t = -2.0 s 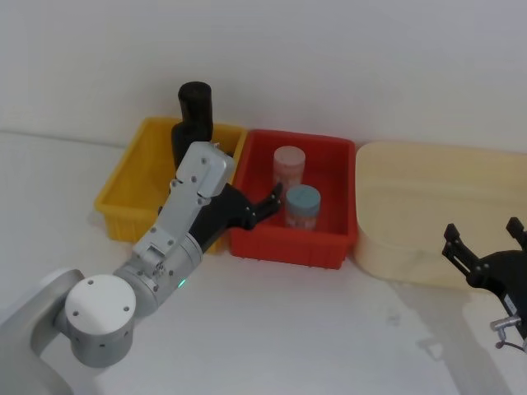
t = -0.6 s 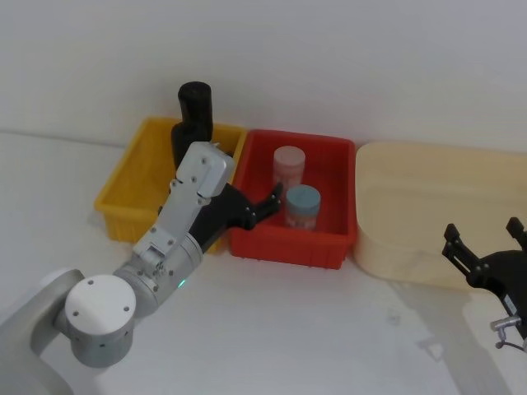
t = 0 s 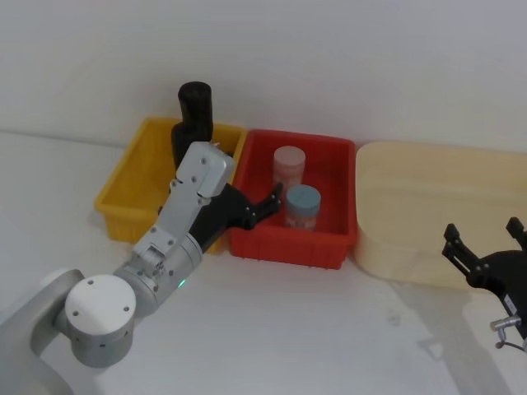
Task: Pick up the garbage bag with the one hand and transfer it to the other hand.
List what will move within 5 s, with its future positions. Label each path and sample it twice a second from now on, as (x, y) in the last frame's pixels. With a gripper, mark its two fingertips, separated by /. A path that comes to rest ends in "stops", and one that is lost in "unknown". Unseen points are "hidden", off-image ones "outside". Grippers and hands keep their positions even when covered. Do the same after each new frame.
left gripper: (227, 154)/(278, 188) (229, 145)/(280, 180) (188, 123)/(240, 152) (130, 109)/(182, 140) (113, 110)/(165, 128) (125, 116)/(173, 141) (141, 127)/(183, 157) (163, 127)/(201, 157) (169, 125)/(208, 153) (171, 123)/(212, 148) (173, 122)/(215, 145)
right gripper: (450, 228)/(514, 221) (439, 221)/(500, 213) (398, 179)/(452, 169) (351, 152)/(401, 138) (321, 146)/(369, 128) (312, 147)/(359, 128) (305, 149)/(352, 129) (299, 149)/(345, 129) (301, 151)/(346, 131) (304, 153)/(349, 134) (305, 155)/(350, 136)

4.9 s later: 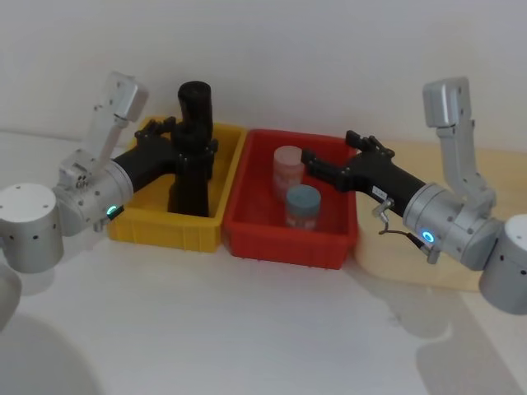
right gripper: (306, 155)/(350, 136) (305, 156)/(348, 137) (303, 157)/(347, 138) (301, 161)/(342, 141) (298, 165)/(336, 144) (295, 173)/(330, 151) (291, 189)/(324, 164) (288, 203)/(319, 176) (286, 208)/(316, 181) (287, 205)/(312, 183) (288, 202)/(310, 184)

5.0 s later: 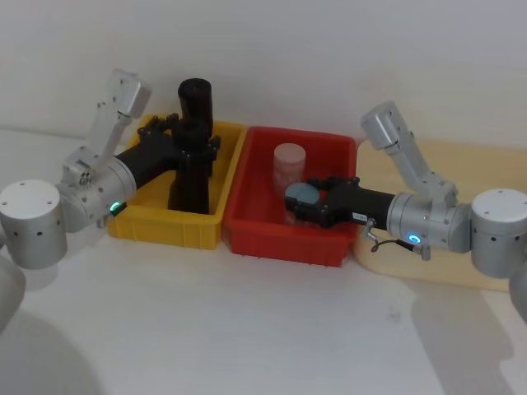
black garbage bag roll: (189, 172) (186, 168) (186, 168) (185, 168) (185, 168) (183, 151) (195, 99) (237, 54) (296, 49) (367, 77) (422, 101)
blue-lidded toothpick jar: (301, 207) (301, 207) (301, 207) (301, 207) (301, 207) (304, 196) (333, 156) (397, 125) (462, 132) (495, 146) (482, 199)
left gripper: (175, 118)/(217, 141) (182, 120)/(209, 137) (184, 121)/(207, 136) (184, 121)/(205, 135) (184, 121)/(204, 135) (182, 104)/(203, 119) (191, 49)/(214, 65) (232, 8)/(256, 16) (295, 0)/(319, 8) (369, 18)/(394, 36) (431, 39)/(454, 60)
right gripper: (288, 202)/(310, 184) (288, 202)/(310, 184) (288, 202)/(310, 184) (288, 203)/(310, 184) (288, 203)/(309, 184) (291, 190)/(314, 170) (321, 146)/(348, 123) (385, 115)/(419, 91) (451, 122)/(490, 102) (487, 134)/(522, 116) (502, 140)/(525, 120)

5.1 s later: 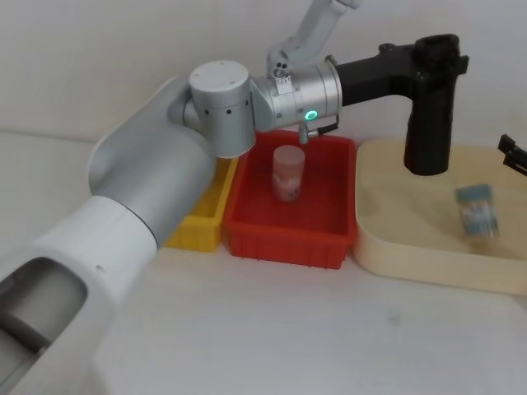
black garbage bag roll: (431, 105) (438, 108) (445, 111) (452, 114) (453, 112) (452, 112) (451, 111) (451, 112) (450, 113) (450, 114) (445, 116)
blue-lidded toothpick jar: (478, 211) (470, 209) (462, 207) (454, 205) stops
left gripper: (442, 44)/(465, 64) (450, 47)/(473, 67) (457, 50)/(480, 71) (464, 53)/(487, 74) stops
right gripper: (504, 142)/(525, 120) (487, 151)/(514, 126) (469, 160)/(500, 133) (452, 170)/(487, 139) (450, 164)/(488, 132) (450, 148)/(490, 119) (450, 133)/(492, 105) (435, 125)/(482, 100) (417, 123)/(463, 100) (408, 127)/(454, 102) (410, 123)/(445, 105)

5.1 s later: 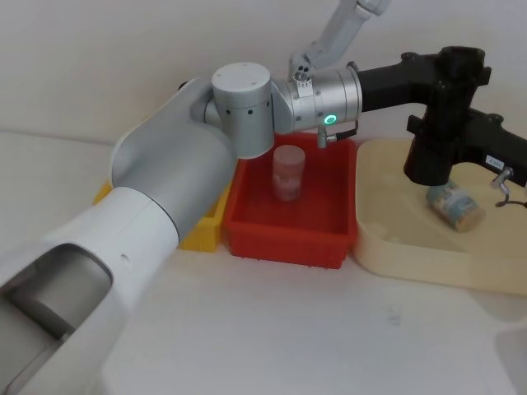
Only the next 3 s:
black garbage bag roll: (445, 116) (444, 116) (465, 113) (487, 109) (493, 129) (456, 214) (437, 233)
blue-lidded toothpick jar: (455, 205) (457, 205) (457, 205) (456, 204) (457, 204) (462, 201) (468, 197)
left gripper: (465, 54)/(488, 76) (465, 54)/(489, 76) (463, 55)/(493, 79) (461, 55)/(497, 82) stops
right gripper: (411, 123)/(444, 105) (409, 123)/(443, 105) (433, 118)/(467, 101) (457, 114)/(491, 97) (472, 109)/(508, 93) (468, 107)/(511, 93) (466, 107)/(515, 91)

